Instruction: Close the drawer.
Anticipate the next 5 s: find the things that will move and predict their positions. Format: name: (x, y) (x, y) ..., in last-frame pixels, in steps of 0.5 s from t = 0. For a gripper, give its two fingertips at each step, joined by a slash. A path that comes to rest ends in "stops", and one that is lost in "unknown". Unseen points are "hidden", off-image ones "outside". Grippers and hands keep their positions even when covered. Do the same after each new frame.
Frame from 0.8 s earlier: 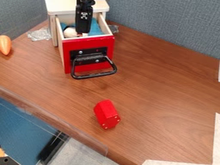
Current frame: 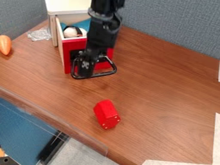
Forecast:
red drawer with black handle: (86, 49) (86, 49) (86, 49) (85, 46) (82, 39) (81, 36) (80, 34) (80, 31) stops
toy sushi: (75, 32) (75, 32) (75, 32) (74, 30) (71, 22) hidden hidden hidden hidden hidden hidden
blue cloth: (84, 29) (84, 29) (84, 29) (82, 26) (80, 18) hidden hidden hidden hidden hidden hidden
black robot gripper: (85, 77)/(92, 64) (89, 90)/(99, 75) (89, 103)/(100, 86) (88, 101)/(98, 86) (84, 89)/(92, 76) (82, 83)/(90, 71) (80, 77)/(88, 65) (78, 71)/(85, 60) (70, 58)/(76, 47) (45, 47)/(41, 34) (29, 40)/(17, 26)

